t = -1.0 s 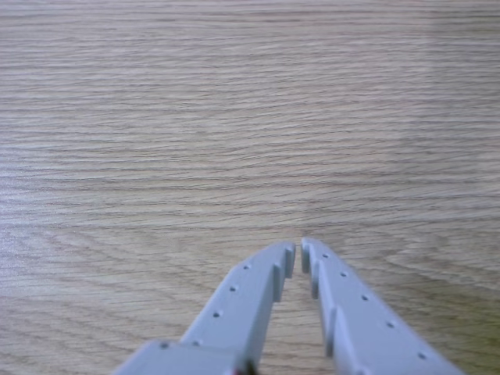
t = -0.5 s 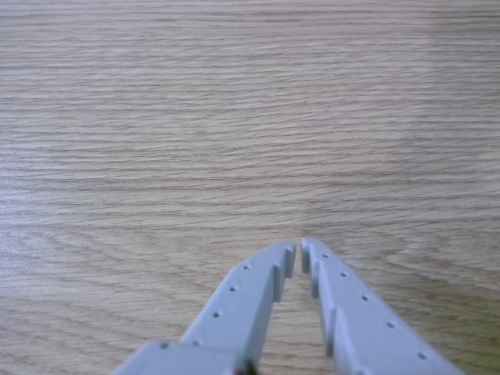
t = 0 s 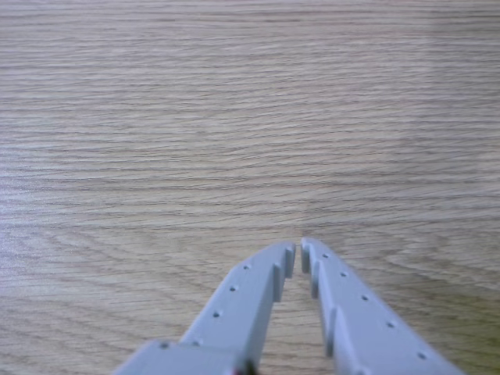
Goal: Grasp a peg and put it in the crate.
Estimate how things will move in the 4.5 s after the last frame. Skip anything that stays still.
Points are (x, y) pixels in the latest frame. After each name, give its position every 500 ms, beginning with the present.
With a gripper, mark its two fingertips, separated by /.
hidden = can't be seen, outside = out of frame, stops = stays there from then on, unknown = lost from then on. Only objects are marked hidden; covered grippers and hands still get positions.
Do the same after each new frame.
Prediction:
blue clothes peg: hidden hidden hidden hidden (319, 176) (264, 214) (255, 253) (287, 248) stops
robot gripper: (291, 245)/(305, 241) (291, 245)/(305, 241) (291, 245)/(305, 242) (290, 244)/(305, 241) (234, 239)/(305, 240) (198, 238)/(304, 240) (216, 238)/(305, 240) (268, 241)/(305, 240) stops

